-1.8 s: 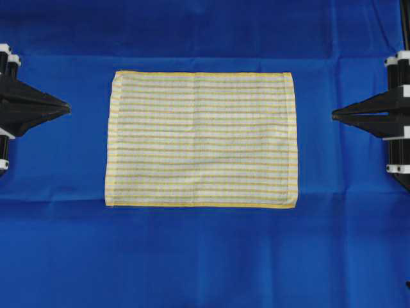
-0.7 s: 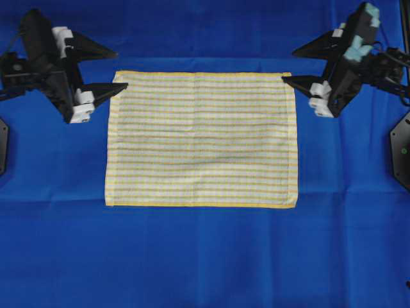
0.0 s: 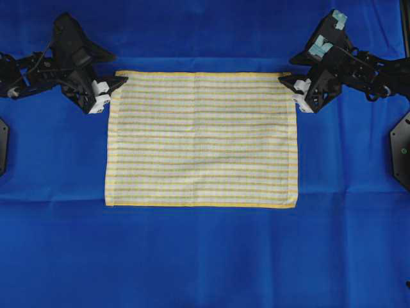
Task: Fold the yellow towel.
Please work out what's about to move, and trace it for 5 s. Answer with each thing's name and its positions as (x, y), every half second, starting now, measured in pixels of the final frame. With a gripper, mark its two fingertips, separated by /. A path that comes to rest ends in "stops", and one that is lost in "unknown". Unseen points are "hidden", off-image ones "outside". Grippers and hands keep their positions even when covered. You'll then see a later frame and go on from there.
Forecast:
yellow striped towel: (202, 139) (202, 137) (201, 135) (201, 133) (201, 147) (201, 160) (201, 165) stops
robot's left gripper: (115, 56)/(128, 79) (121, 68)/(124, 71) (120, 65)/(122, 68) (118, 66)/(120, 69) (120, 99)/(121, 103) (114, 143)/(114, 148) (111, 165)/(111, 170) (115, 167)/(115, 172) (117, 148)/(115, 186) (120, 116)/(125, 149) (122, 117)/(129, 148)
robot's right gripper: (280, 82)/(296, 62) (284, 77)/(290, 70) (284, 71)/(288, 66) (287, 69)/(291, 63) (289, 95)/(292, 89) (290, 137)/(292, 131) (292, 161)/(293, 154) (294, 170)/(295, 162) (292, 187)/(294, 152) (290, 151)/(300, 120) (284, 146)/(295, 117)

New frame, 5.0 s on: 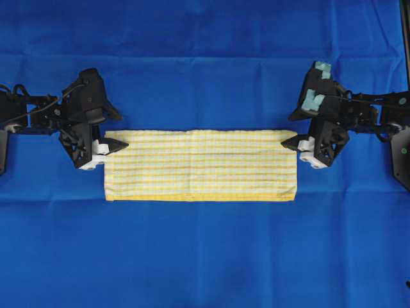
yellow striped towel: (201, 166) (201, 166) (201, 164) (202, 141) (204, 125) (209, 116) (220, 107) (236, 105) (253, 103) (244, 107) (229, 113)
robot's left gripper: (122, 117)/(129, 148) (123, 126)/(126, 142) (126, 135)/(126, 138) (129, 130)/(130, 134) (120, 122)/(121, 126) (136, 147)/(136, 152) (183, 176)/(183, 181) (246, 189)/(246, 193) (270, 194)/(270, 198) (266, 194)/(266, 198) (236, 190)/(236, 194)
robot's right gripper: (284, 146)/(295, 117) (286, 147)/(296, 123) (289, 141)/(291, 135) (288, 129)/(290, 123) (298, 119)/(299, 113) (289, 70)/(292, 65) (271, 26)/(274, 22) (261, 6)/(265, 1) (261, 6)/(265, 1) (252, 15)/(256, 11) (226, 16)/(230, 12)

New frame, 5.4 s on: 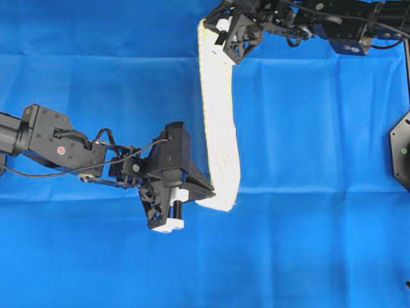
yellow striped towel: (218, 117) (211, 119) (206, 122) (200, 124) (199, 125) (199, 125) (199, 125) (199, 124) (198, 119) (196, 112) (196, 115)
robot's left gripper: (219, 193)/(219, 197) (216, 188)/(216, 205) (181, 174)/(181, 199) (153, 113)/(157, 136) (152, 80)/(159, 101) (148, 45)/(167, 69) (153, 27)/(174, 48) (168, 30)/(177, 39) (175, 28)/(177, 30) (176, 14)/(179, 17) (177, 18)/(179, 21)
robot's right gripper: (204, 23)/(208, 18) (198, 29)/(205, 19) (207, 33)/(224, 5) (247, 44)/(264, 16) (247, 47)/(264, 19) (224, 45)/(243, 22) (218, 47)/(240, 28) (218, 45)/(237, 32) (224, 40)/(228, 37) (227, 27)/(232, 24) (228, 25)/(232, 22)

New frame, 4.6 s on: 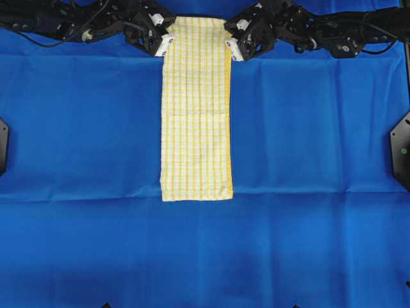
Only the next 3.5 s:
yellow striped towel: (196, 110) (196, 117) (196, 130) (197, 146) (196, 153) stops
robot's left gripper: (177, 14)/(179, 16) (179, 25)/(181, 28) (175, 69)/(177, 72) (177, 132)/(178, 136) (175, 165)/(176, 169) (175, 166)/(176, 170) (174, 154)/(176, 179) (167, 149)/(168, 175)
robot's right gripper: (228, 26)/(232, 23) (228, 31)/(232, 28) (228, 69)/(232, 65) (231, 122)/(234, 117) (229, 149)/(232, 143) (230, 151)/(232, 145) (227, 162)/(234, 142) (224, 168)/(232, 136)

